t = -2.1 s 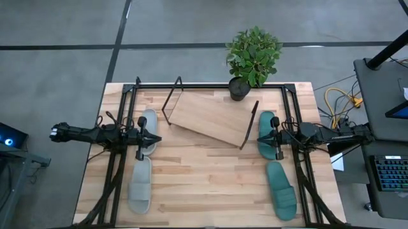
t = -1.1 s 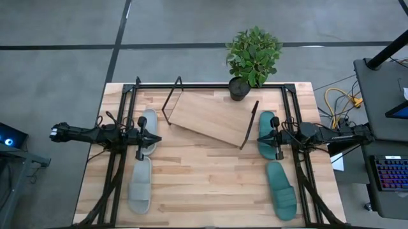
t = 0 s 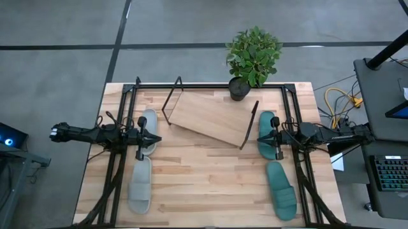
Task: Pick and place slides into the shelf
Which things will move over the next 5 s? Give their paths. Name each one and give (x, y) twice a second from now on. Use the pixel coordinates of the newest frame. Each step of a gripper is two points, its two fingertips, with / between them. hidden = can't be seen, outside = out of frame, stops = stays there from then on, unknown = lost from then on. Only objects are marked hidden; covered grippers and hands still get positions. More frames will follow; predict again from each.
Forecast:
robot's left gripper: (162, 140)/(162, 140) (162, 139)/(162, 140) (162, 139)/(162, 139) (158, 144)/(157, 147) (161, 147)/(157, 156) (161, 146)/(158, 155) stops
robot's right gripper: (257, 140)/(257, 140) (257, 140)/(257, 140) (260, 138)/(260, 138) (271, 135)/(271, 134) (269, 140)/(267, 132) (261, 145)/(258, 137) (259, 156)/(258, 150) (270, 164)/(270, 158) (272, 161)/(273, 155) (270, 155)/(271, 150) (270, 151)/(271, 146)

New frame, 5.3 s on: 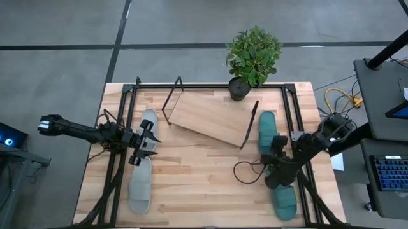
teal slide sandal: (268, 135) (268, 135) (268, 135) (269, 138) (266, 143) (260, 152) (253, 162) (247, 172) (224, 160) (221, 144) (221, 144)
robot's left gripper: (164, 144)/(160, 154) (164, 144)/(160, 154) (164, 144)/(160, 154) (164, 144)/(160, 154) (163, 144)/(160, 154) (163, 144)/(160, 154) (163, 144)/(160, 154) (163, 144)/(160, 154) (166, 133)/(166, 143) (186, 139)/(186, 148) (203, 135)/(203, 143)
robot's right gripper: (271, 147)/(272, 142) (273, 144)/(274, 139) (274, 143)/(274, 142) (277, 138)/(277, 138) (269, 143)/(270, 142) (271, 150)/(271, 149) (270, 159)/(271, 159) (254, 167)/(254, 167) (236, 157)/(236, 157) (233, 144)/(233, 144) (233, 143)/(233, 143)

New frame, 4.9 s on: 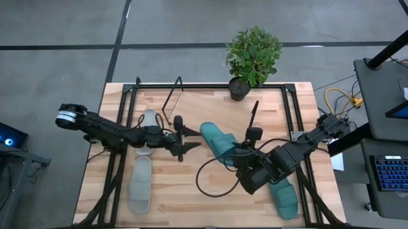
teal slide sandal: (221, 144) (221, 143) (221, 142) (215, 140) (208, 137) (206, 136) (207, 137) (208, 137) (212, 128) (213, 122) (212, 119)
robot's left gripper: (202, 135)/(202, 143) (208, 131)/(208, 139) (211, 132)/(211, 135) (202, 129)/(203, 131) (193, 128)/(193, 130) (196, 130)/(196, 132) (196, 130)/(196, 132) (196, 129)/(196, 131) (193, 122)/(196, 133) (194, 137)/(195, 149) (205, 137)/(205, 147)
robot's right gripper: (233, 143)/(233, 143) (233, 143)/(233, 143) (233, 143)/(233, 143) (233, 143)/(234, 141) (229, 158)/(230, 149) (226, 153)/(227, 144) (226, 152)/(226, 143) (225, 149)/(225, 148) (227, 141)/(227, 139) (229, 134)/(229, 132) (227, 133)/(227, 132)

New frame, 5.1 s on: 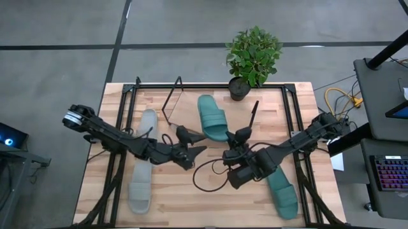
teal slide sandal: (212, 118) (210, 122) (208, 118) (204, 121) (200, 124) (198, 130) (197, 142) (199, 145) (202, 144) (203, 142) (204, 140)
robot's left gripper: (207, 137)/(207, 146) (211, 133)/(212, 141) (211, 134)/(211, 140) (211, 137)/(211, 138) (204, 140)/(204, 141) (190, 152)/(190, 152) (183, 158)/(183, 158) (183, 161)/(183, 162) (187, 161)/(188, 161) (188, 159)/(188, 160) (188, 157)/(188, 160)
robot's right gripper: (226, 133)/(226, 132) (224, 136)/(224, 135) (222, 134)/(223, 133) (222, 133)/(223, 131) (224, 135)/(225, 133) (236, 139)/(237, 136) (231, 155)/(231, 152) (224, 145)/(225, 137) (216, 144)/(216, 136) (213, 137)/(213, 132) (213, 135)/(213, 133)

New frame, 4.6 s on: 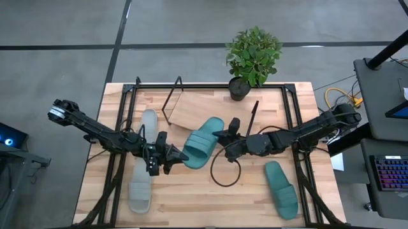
teal slide sandal: (203, 142) (204, 140) (205, 130) (205, 129) (205, 128) (205, 127) (203, 125) (195, 118) (190, 115) (188, 112) (185, 109)
robot's left gripper: (188, 159)/(188, 160) (188, 153)/(188, 158) (185, 150)/(185, 159) (187, 146)/(189, 151) (187, 143)/(189, 149) (189, 142)/(190, 146) (191, 143)/(191, 144) (186, 137)/(186, 138) (184, 132)/(184, 132) (180, 130)/(181, 130) (181, 125)/(182, 125)
robot's right gripper: (213, 136)/(213, 133) (214, 133)/(214, 131) (216, 125)/(216, 123) (215, 122)/(215, 121) (216, 122)/(216, 120) (215, 122)/(215, 120) (216, 121)/(216, 119) (223, 116)/(227, 107) (229, 123)/(233, 112) stops

